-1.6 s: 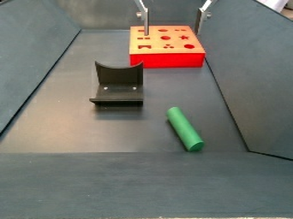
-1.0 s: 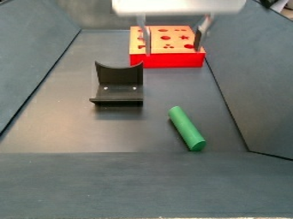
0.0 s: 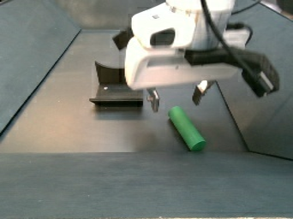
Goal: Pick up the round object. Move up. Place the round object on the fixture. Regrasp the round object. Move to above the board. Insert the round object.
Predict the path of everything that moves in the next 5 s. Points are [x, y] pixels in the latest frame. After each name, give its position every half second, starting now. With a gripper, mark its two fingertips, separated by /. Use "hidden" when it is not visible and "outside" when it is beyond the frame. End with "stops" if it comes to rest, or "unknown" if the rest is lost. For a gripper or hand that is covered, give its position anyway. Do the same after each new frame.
green cylinder: [187, 128] [186, 128] [185, 128] [184, 127] [186, 128] [188, 122] [193, 106] [202, 83] [185, 54] [161, 24] [140, 3]
gripper: [157, 108]/[192, 102] [159, 123]/[192, 116] [170, 122]/[184, 119] [168, 119]/[183, 116] [171, 121]/[185, 118] [171, 115]/[187, 112] [174, 100]/[190, 97] [177, 78]/[195, 76] [180, 49]/[201, 48] [148, 3]/[169, 4] outside

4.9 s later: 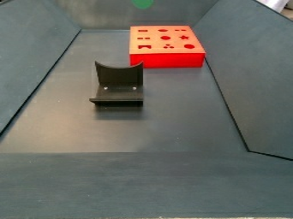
green cylinder: [142, 0] [131, 12] [121, 24] [116, 29] [118, 50] [118, 74] [118, 78] stops
gripper: outside outside [107, 21]/[125, 22] [108, 20]/[126, 20] [110, 35]/[127, 34] [111, 65]/[126, 65] [111, 68]/[125, 68] [100, 62]/[133, 61] [94, 35]/[131, 35] [95, 10]/[133, 8] [96, 7]/[134, 5]

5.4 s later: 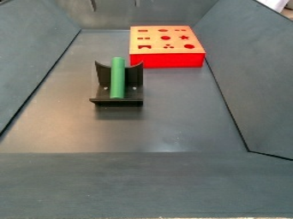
green cylinder: [118, 78] [118, 78] [118, 78] [118, 78] [118, 78] [118, 78] [118, 78] [118, 78] [118, 78] [117, 73] [105, 48]
gripper: [96, 9]/[134, 5] [96, 10]/[135, 6] [97, 9]/[137, 6] [97, 7]/[138, 5] [98, 6]/[140, 3] [99, 15]/[139, 12] [103, 45]/[140, 42] [104, 65]/[138, 62] [104, 76]/[137, 73] [111, 70]/[126, 70] [99, 47]/[115, 48]

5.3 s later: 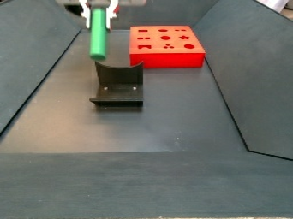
green cylinder: [98, 33] hidden hidden hidden hidden hidden hidden hidden [167, 0] [169, 3] [166, 7]
gripper: [92, 31]/[110, 32] outside outside outside outside outside outside outside outside outside [160, 0]/[172, 1]

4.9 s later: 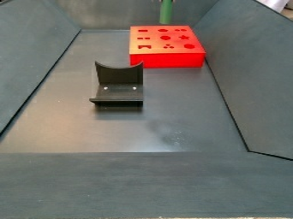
green cylinder: [167, 6] [165, 9] [165, 11] [167, 12] [167, 12] [165, 12] [164, 17] [167, 22] stops
gripper: outside/[172, 0] [158, 4]/[170, 5] [160, 6]/[171, 6] [161, 7]/[173, 8] [162, 7]/[173, 8] [159, 8]/[170, 9] [159, 13]/[170, 13] [161, 18]/[172, 18] [162, 18]/[173, 18] [162, 19]/[173, 19] [160, 17]/[171, 17]

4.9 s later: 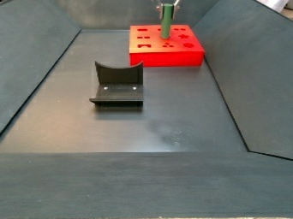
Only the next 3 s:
green cylinder: [167, 21] [169, 24] [172, 27] [169, 31] [166, 35] [161, 38] [162, 37]
red board with shaped holes: [166, 45] [168, 45] [171, 46] [168, 47] [165, 48] [161, 48] [163, 47]
gripper: [161, 17]/[172, 17] [159, 17]/[170, 17] [166, 24]/[176, 24] [164, 26]/[174, 27] [159, 31]/[170, 31] [155, 36]/[165, 35] [157, 35]/[168, 34]

